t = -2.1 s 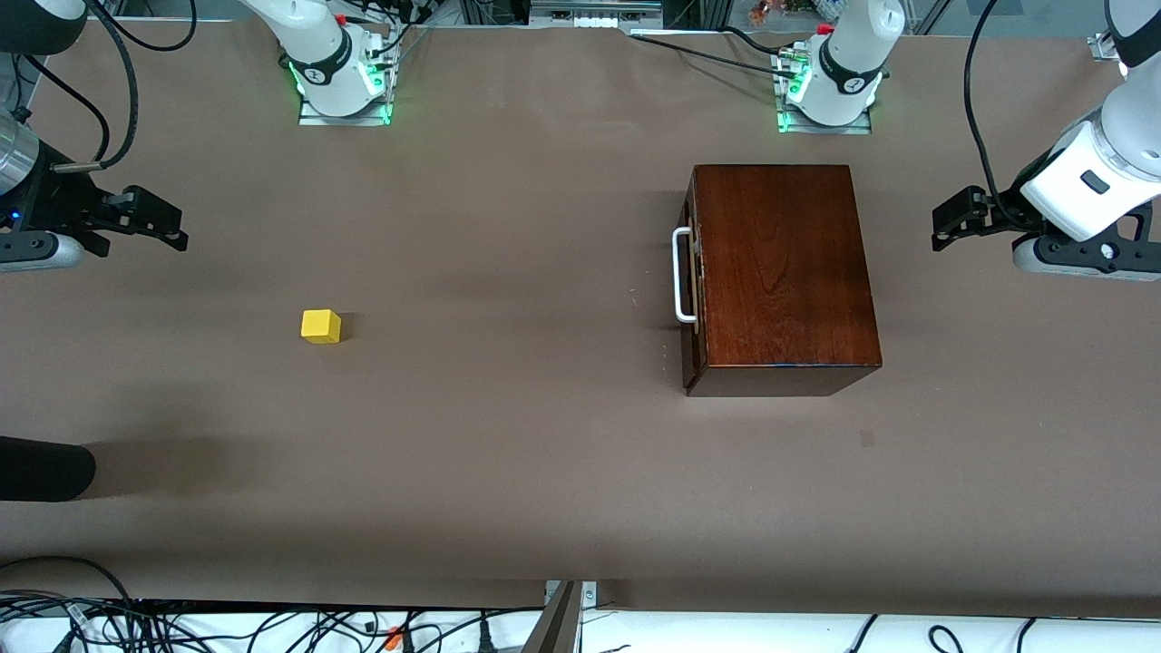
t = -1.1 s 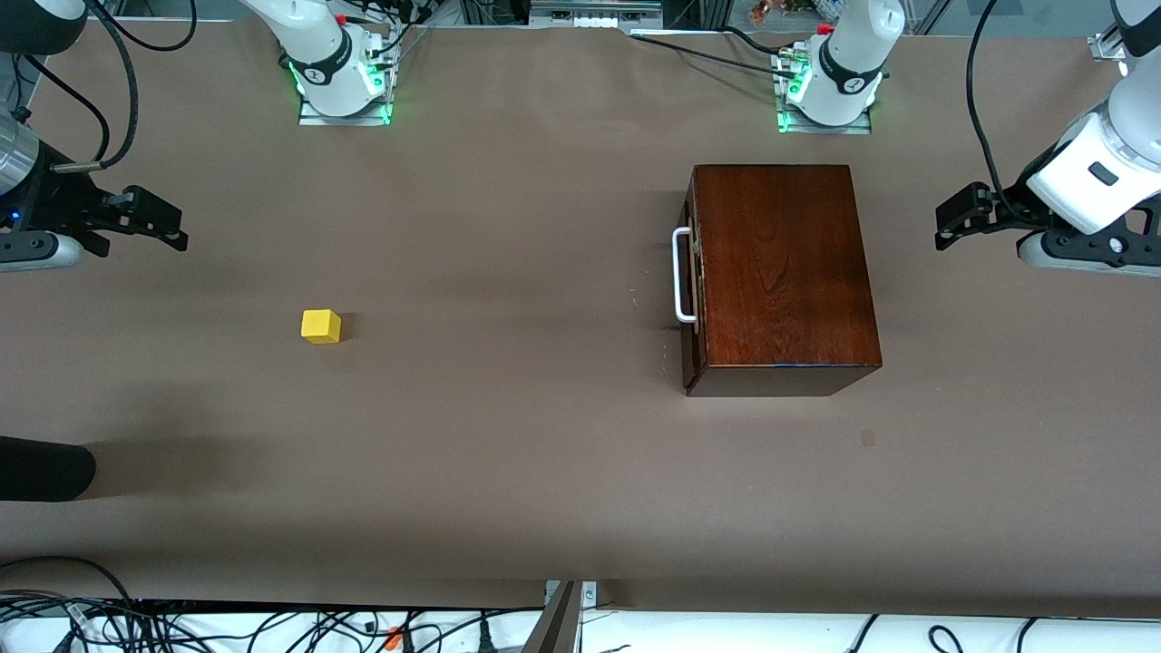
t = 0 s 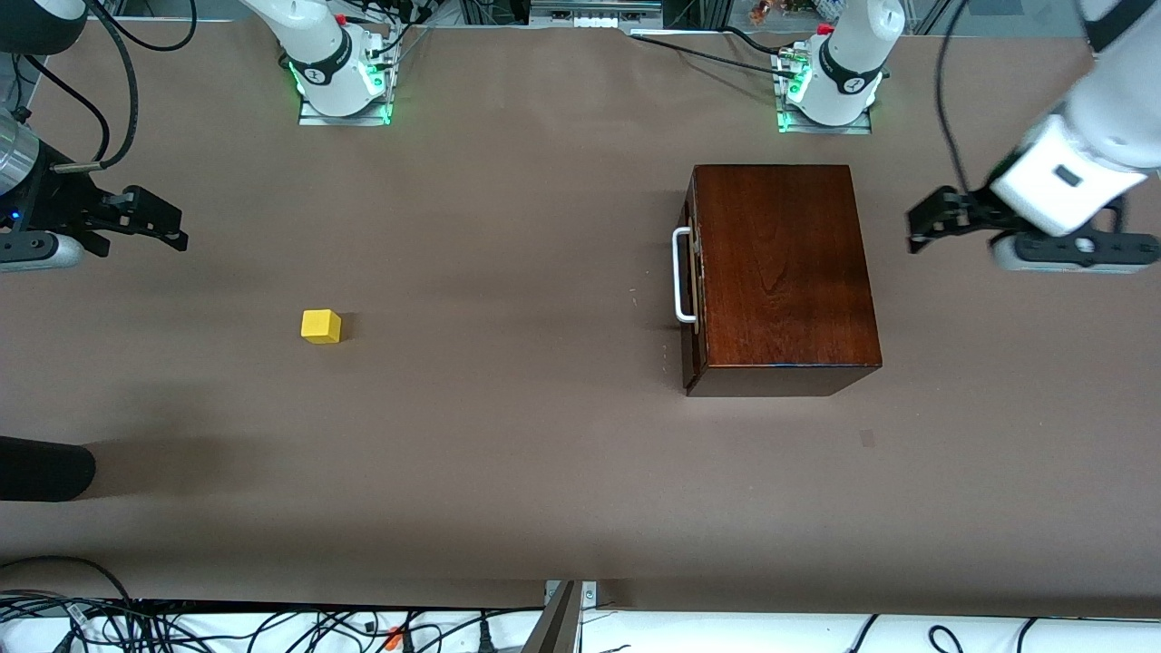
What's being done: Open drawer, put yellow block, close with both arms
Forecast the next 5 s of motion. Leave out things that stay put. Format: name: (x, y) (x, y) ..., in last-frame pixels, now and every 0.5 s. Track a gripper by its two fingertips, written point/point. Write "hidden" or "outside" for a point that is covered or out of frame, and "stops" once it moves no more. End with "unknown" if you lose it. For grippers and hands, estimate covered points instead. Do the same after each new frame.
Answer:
robot's left gripper: (909, 246)/(984, 249) (754, 234)/(824, 236) (652, 207)/(718, 207) (633, 219)/(697, 220) (622, 237)/(681, 239) (628, 257)/(682, 260) (631, 264)/(683, 268) (632, 270)/(683, 271) (634, 278)/(683, 278) stops

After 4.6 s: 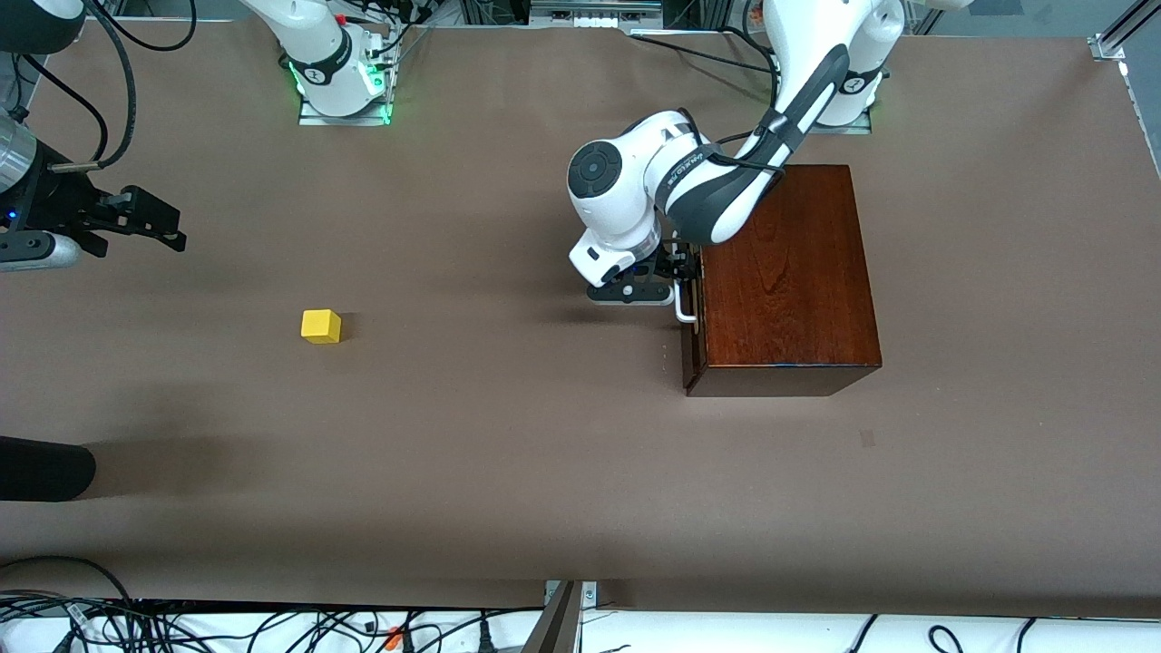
wooden drawer with white handle: (771, 276) (764, 276) (757, 276) (749, 276) (741, 276) (732, 276) (721, 276) (704, 276) (686, 276) (674, 276) (671, 276)
robot's left gripper: (629, 281)/(679, 281) (626, 281)/(676, 281) (615, 280)/(665, 280) (606, 280)/(655, 279) (596, 280)/(645, 279) (586, 280)/(635, 278) (575, 280)/(625, 278) (563, 280)/(612, 277) (540, 269)/(589, 267) (521, 265)/(572, 264) (570, 260)/(629, 258)

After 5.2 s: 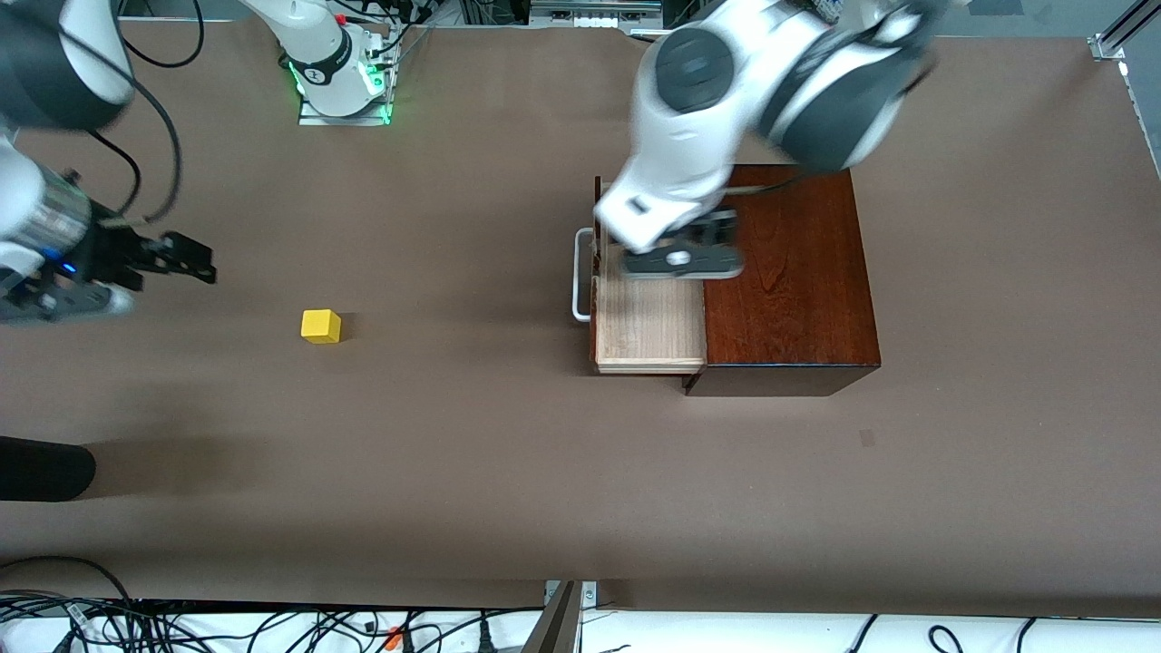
yellow block: (321, 326) (321, 326) (321, 326) (321, 326) (321, 326) (320, 328) (318, 333) (332, 344) (451, 290) (549, 258) (617, 241)
robot's left gripper: (636, 248)/(701, 248) (731, 236)/(801, 233) (849, 230)/(923, 232) (945, 219)/(1019, 226) (942, 229)/(1015, 236) stops
robot's right gripper: (144, 284)/(211, 277) (217, 333)/(274, 325) (262, 338)/(315, 331) (290, 333)/(339, 328) (289, 331)/(336, 327) (296, 330)/(333, 328) (299, 337)/(326, 334) (308, 350)/(337, 337) (428, 298)/(453, 273) (568, 247)/(582, 217) (618, 249)/(625, 222)

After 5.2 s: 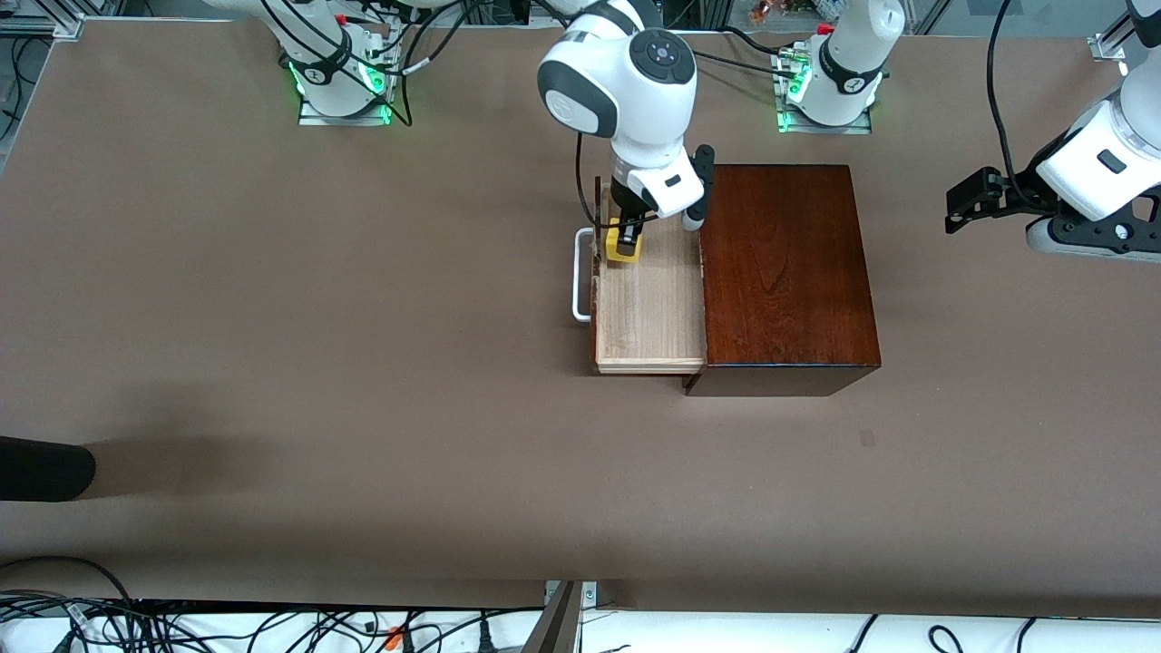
robot's left gripper: (949, 226)/(1024, 234) (949, 226)/(1025, 234) (949, 226)/(1025, 234) (949, 226)/(1025, 234) (949, 226)/(1024, 234) (944, 225)/(1020, 234) (908, 225)/(982, 239) (830, 217)/(902, 241) (751, 188)/(817, 220) (625, 159)/(674, 202) (577, 166)/(594, 218)
robot's right gripper: (625, 253)/(630, 226) (629, 260)/(633, 234) (627, 265)/(629, 239) (628, 273)/(629, 247) (628, 282)/(630, 239) (621, 285)/(633, 236) (492, 279)/(526, 223) (334, 221)/(395, 175) (237, 194)/(309, 166) (153, 223)/(226, 209) (134, 225)/(211, 210)

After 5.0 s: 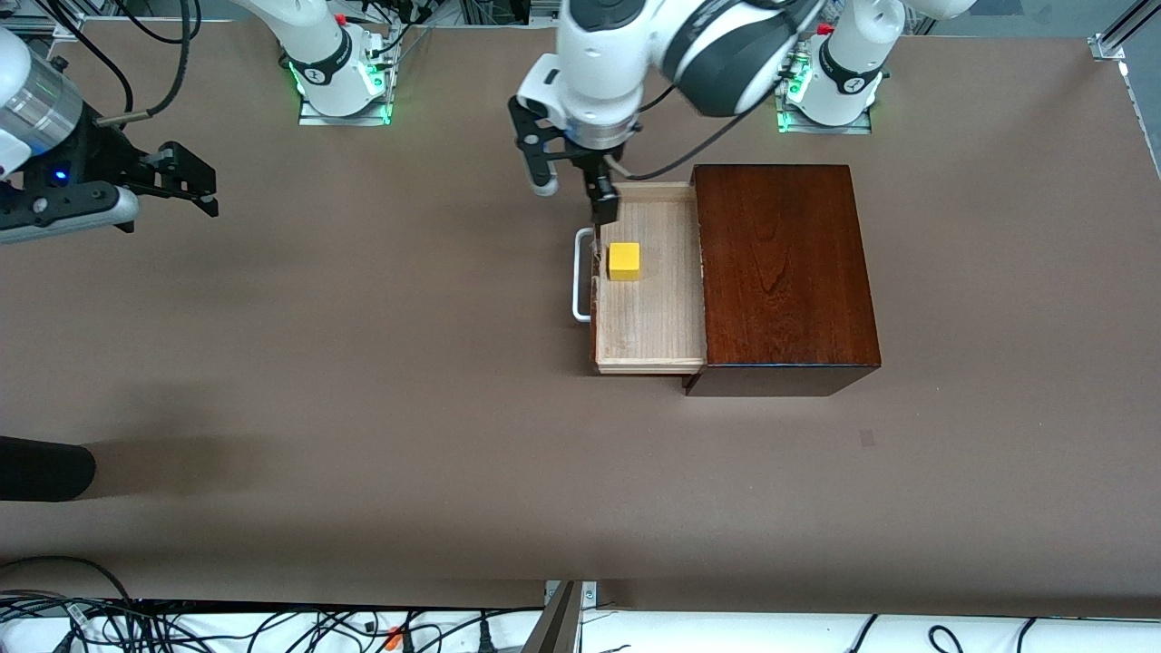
yellow block: (624, 261) (624, 261) (624, 261) (624, 261) (635, 262) (658, 263) (689, 263) hidden hidden hidden hidden
wooden drawer with white handle: (671, 276) (671, 276) (671, 276) (671, 276) (683, 277) (709, 278) (742, 278) (770, 276) stops
robot's left gripper: (581, 166)/(600, 218) (563, 205)/(560, 255) (571, 234)/(565, 280) (584, 241)/(579, 287) (593, 246)/(589, 293) (624, 254)/(623, 302) (656, 268)/(659, 317) (685, 265)/(691, 315) (687, 264)/(693, 314) (606, 238)/(634, 277) (632, 221)/(689, 244)

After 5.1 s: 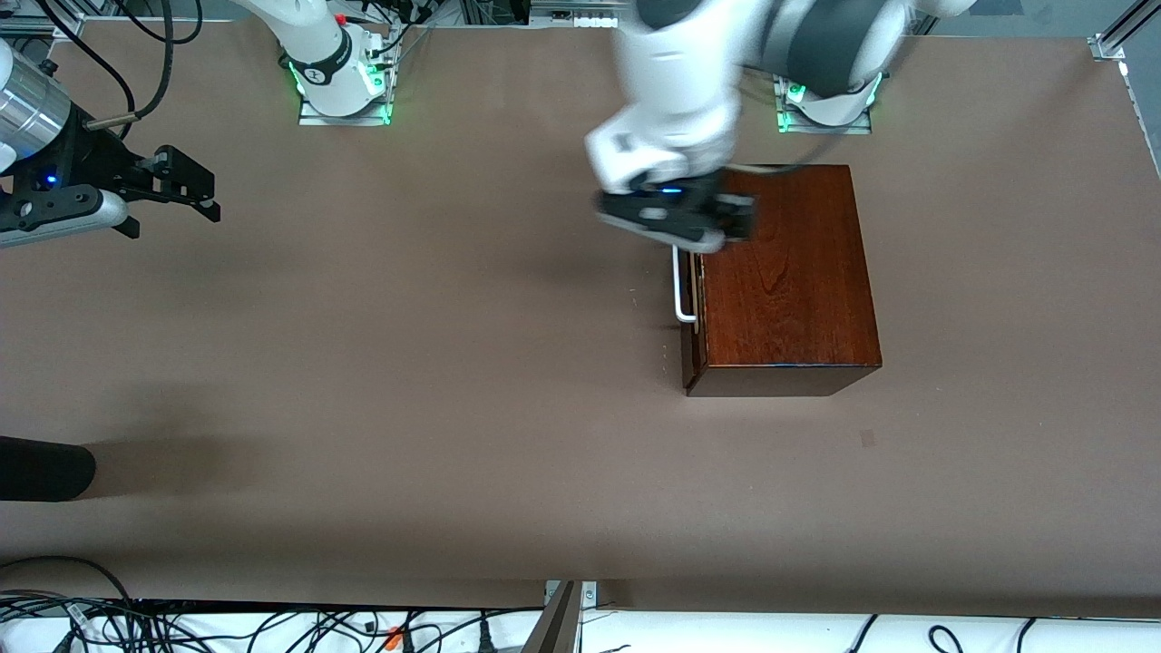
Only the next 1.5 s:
robot's left gripper: (662, 223)/(726, 244) (869, 246)/(949, 247) (917, 235)/(992, 238) (925, 225)/(999, 234)

